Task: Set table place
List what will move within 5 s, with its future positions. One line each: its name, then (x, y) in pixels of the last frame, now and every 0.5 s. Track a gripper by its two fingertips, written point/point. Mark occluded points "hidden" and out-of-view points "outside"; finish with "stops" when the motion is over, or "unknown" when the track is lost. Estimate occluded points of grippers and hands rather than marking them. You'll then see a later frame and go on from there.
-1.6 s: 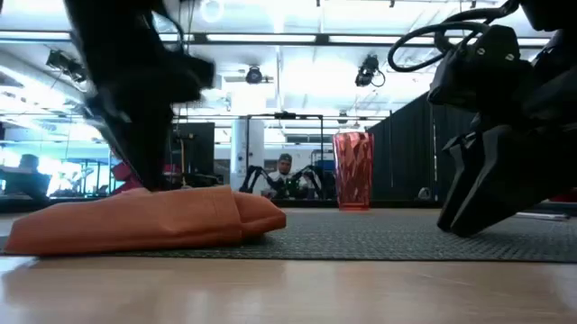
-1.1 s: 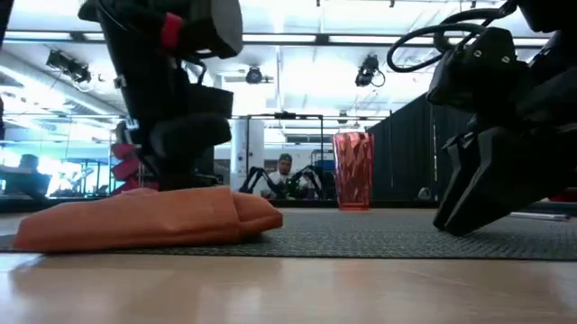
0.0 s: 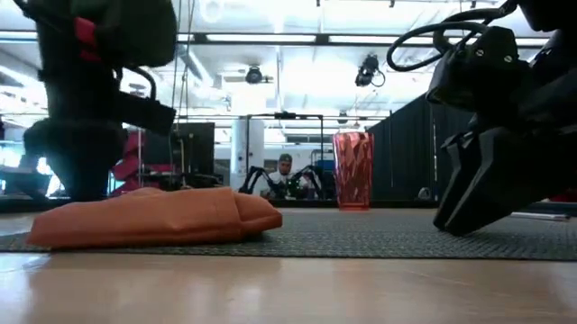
orange folded napkin: (155, 219) (154, 217) (154, 215) (154, 213) (157, 212) (159, 212) (157, 212) (124, 213) (104, 213) stops
gray woven placemat: (314, 232) (314, 232) (314, 231) (314, 230) (314, 230) (314, 230) (313, 231) (302, 233) (296, 235) stops
left gripper: (83, 216)/(94, 216) (111, 214)/(122, 214) (138, 212)/(149, 212) (144, 207)/(156, 206) (115, 198)/(133, 196) (87, 189)/(109, 186) (57, 222)/(85, 216) outside outside outside (191, 154)/(201, 148)
right gripper: (437, 228)/(455, 235) (438, 228)/(456, 235) (438, 228)/(456, 235) (442, 224)/(460, 231) (451, 216)/(469, 221) (460, 207)/(478, 211) (489, 222)/(514, 227) (487, 216)/(512, 218) outside outside outside

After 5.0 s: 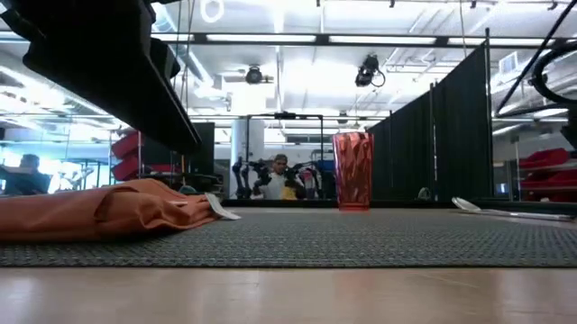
silver fork: hidden hidden (490, 120) (321, 38) (198, 120) (141, 163) (125, 169) (139, 183) (166, 203) stops
left gripper: (191, 154)/(201, 148) (196, 143)/(205, 136) (192, 101)/(201, 95) (177, 13)/(184, 7) outside outside outside outside outside outside outside
right gripper: outside outside (485, 117)/(492, 123) (319, 40)/(321, 52) (199, 98)/(207, 107) (149, 147)/(154, 156) (135, 148)/(140, 162) (144, 154)/(151, 173) (160, 177)/(174, 189) (246, 193)/(258, 204) (332, 209)/(343, 218)

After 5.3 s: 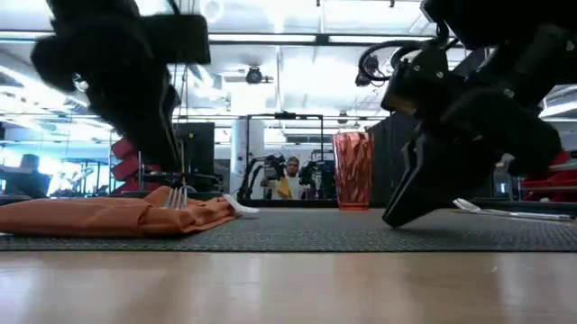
left gripper: (171, 174)/(180, 171) (155, 189)/(166, 187) (139, 203)/(153, 202) (124, 200)/(140, 199) (72, 212)/(101, 205) (124, 220)/(144, 214) (185, 135)/(193, 132) (279, 166)/(286, 163) (250, 234)/(259, 231) (275, 175)/(288, 169) (295, 134)/(307, 127)
right gripper: (384, 219)/(393, 227) (380, 220)/(389, 228) (376, 221)/(384, 229) (373, 221)/(381, 229) (373, 221)/(381, 229) (373, 221)/(381, 229) (383, 203)/(390, 211) (484, 183)/(493, 187) (505, 214)/(532, 221) (495, 170)/(511, 175) (479, 133)/(485, 136)

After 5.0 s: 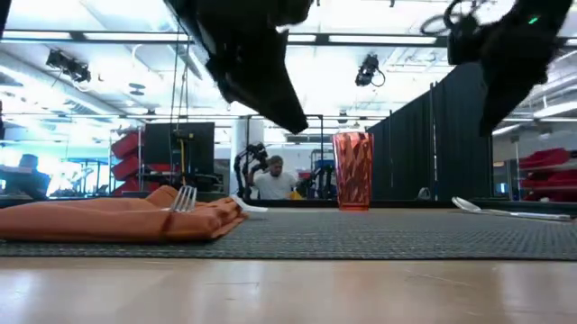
orange folded napkin: (120, 218) (120, 218) (120, 218) (120, 218) (120, 218) (120, 218) (120, 218) (134, 219) (138, 219) stops
silver fork: (172, 205) (172, 205) (172, 205) (172, 205) (172, 205) (172, 205) (172, 205) (184, 205) stops
silver spoon: (507, 212) (507, 212) (508, 212) (507, 211) (506, 189) (510, 173) (512, 206) (511, 215) stops
left gripper: (295, 134)/(307, 127) (304, 164)/(313, 157) (308, 163)/(316, 157) (310, 162)/(318, 156) (310, 162)/(318, 156) (318, 155)/(325, 148) (324, 146)/(332, 138) (327, 143)/(334, 135) (331, 143)/(338, 136) (340, 183)/(346, 176) (343, 210)/(350, 203)
right gripper: (479, 133)/(485, 136) (476, 168)/(487, 169) (478, 198)/(489, 198) (480, 210)/(488, 211) (478, 190)/(485, 191) (483, 177)/(490, 179) (480, 209)/(489, 212) (480, 217)/(490, 219) (468, 198)/(485, 199) (445, 195)/(460, 194) (435, 200)/(448, 197)

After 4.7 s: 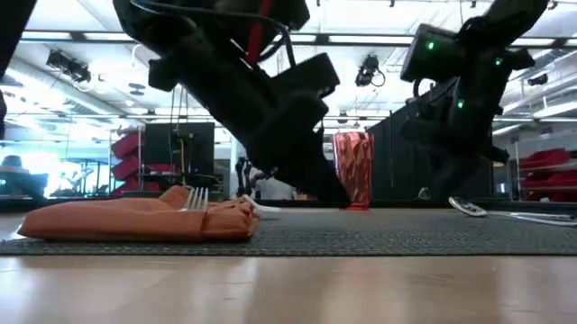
orange folded napkin: (139, 219) (139, 219) (139, 219) (135, 218) (124, 218) (114, 219) stops
silver fork: (188, 205) (188, 205) (188, 205) (185, 205) (176, 205) (167, 205) (170, 205) (173, 205) stops
silver spoon: (512, 215) (515, 215) (518, 215) (516, 215) (514, 216) (514, 217) (518, 217) (520, 217) stops
silver table knife: (512, 214) (512, 214) (512, 214) (512, 214) (512, 214) (511, 213) (507, 206) (503, 203) (505, 191) (468, 178) (431, 168)
left gripper: (343, 209)/(351, 202) (342, 211)/(350, 204) (342, 212)/(349, 205) (329, 219)/(336, 212) (306, 228)/(314, 224) (299, 230)/(308, 225) (305, 230)/(313, 226) (308, 231)/(316, 226) stops
right gripper: (434, 200)/(445, 197) (437, 200)/(449, 197) (445, 194)/(461, 192) (463, 188)/(483, 188) (462, 206)/(479, 209) (466, 210)/(478, 213) (468, 210)/(475, 212) (481, 202)/(488, 202) (468, 186)/(474, 188) (436, 160)/(442, 163) (410, 141)/(416, 145)

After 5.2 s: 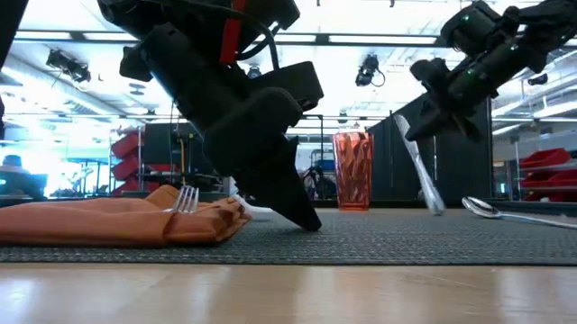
orange folded napkin: (117, 221) (118, 221) (118, 221) (119, 221) (116, 221) (103, 223) (81, 227) (80, 228) (86, 228) (85, 228) (78, 229)
gray woven placemat: (300, 235) (300, 235) (300, 235) (300, 235) (299, 235) (294, 239) (288, 246) stops
silver fork: (176, 206) (176, 206) (176, 206) (177, 206) (174, 206) (155, 207) (119, 210) (116, 210) (125, 210) (124, 210) (114, 212)
silver spoon: (525, 217) (525, 217) (525, 216) (526, 216) (524, 216) (524, 217) (529, 219) (534, 219) stops
silver table knife: (419, 166) (438, 184) (456, 202) (471, 217) (470, 217) (468, 217) (469, 219) (475, 220) (470, 221) (460, 222) (458, 222)
left gripper: (313, 231)/(321, 226) (340, 201)/(349, 194) (368, 171)/(377, 163) (392, 153)/(402, 145) (407, 184)/(415, 177) (417, 206)/(424, 200) (404, 210)/(411, 206) (398, 214)/(406, 211) (400, 217)/(407, 215) (402, 217)/(409, 214) (410, 212)/(417, 209)
right gripper: (405, 137)/(410, 140) (413, 150)/(419, 153) (421, 164)/(428, 166) (425, 180)/(433, 181) (413, 201)/(424, 202) (408, 210)/(418, 212) (406, 212)/(415, 214) (406, 213)/(415, 216) (411, 211)/(423, 212) (420, 206)/(436, 206) (444, 200)/(463, 200)

